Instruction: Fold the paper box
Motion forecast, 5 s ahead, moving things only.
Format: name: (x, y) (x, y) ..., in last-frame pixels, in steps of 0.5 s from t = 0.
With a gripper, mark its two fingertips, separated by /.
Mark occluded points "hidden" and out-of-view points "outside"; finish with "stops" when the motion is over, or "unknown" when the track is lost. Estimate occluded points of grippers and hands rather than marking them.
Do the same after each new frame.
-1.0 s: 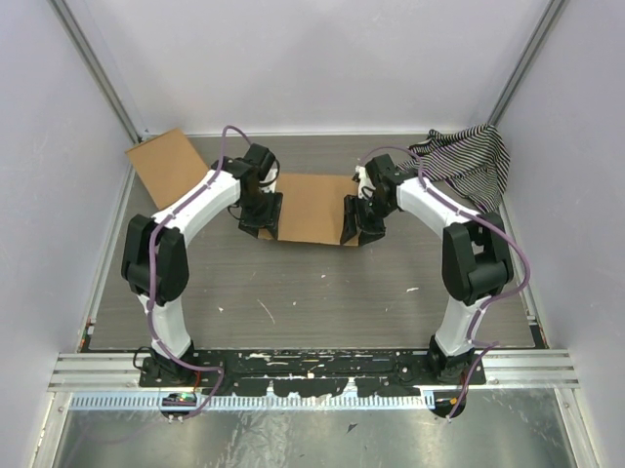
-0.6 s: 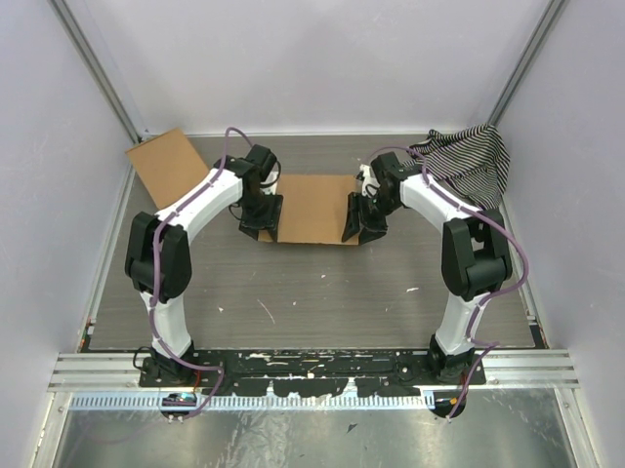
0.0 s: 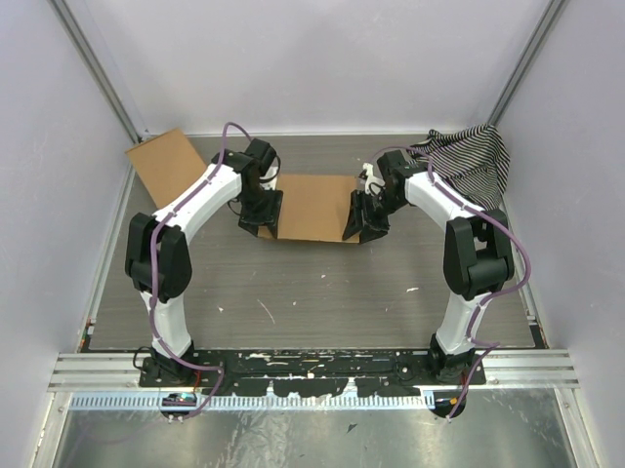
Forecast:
robot's left gripper: (259, 235)/(276, 236) (259, 237)/(275, 239) (258, 245)/(273, 246) (258, 247)/(273, 247) (258, 245)/(273, 245) (257, 246)/(271, 245) (256, 241)/(270, 240) (257, 240)/(271, 239) (260, 242)/(273, 241) (262, 245)/(272, 244) (252, 233)/(263, 233)
robot's right gripper: (343, 239)/(356, 243) (343, 239)/(357, 243) (343, 241)/(356, 245) (344, 242)/(355, 246) (343, 247)/(354, 251) (343, 247)/(354, 252) (344, 247)/(355, 252) (347, 253)/(358, 256) (349, 250)/(361, 253) (353, 249)/(364, 252) (360, 243)/(371, 244)

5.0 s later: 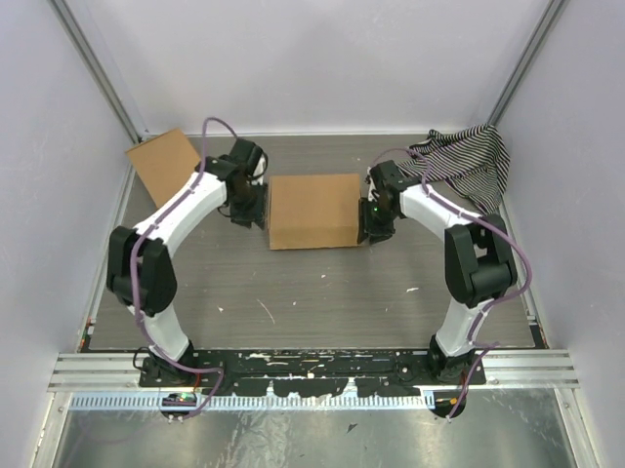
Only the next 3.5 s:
robot's left gripper: (251, 226)/(263, 227) (289, 182)/(303, 180) (294, 200)/(306, 198) (298, 203)/(307, 202) (298, 204)/(306, 203) (296, 210)/(304, 209) (294, 209)/(306, 208) (265, 191)/(288, 189)
robot's right gripper: (358, 242)/(369, 242) (309, 233)/(310, 232) (287, 237)/(287, 237) (295, 227)/(295, 227) (331, 220)/(331, 220) (345, 231)/(345, 231) (340, 224)/(340, 224) (366, 187)/(378, 187)

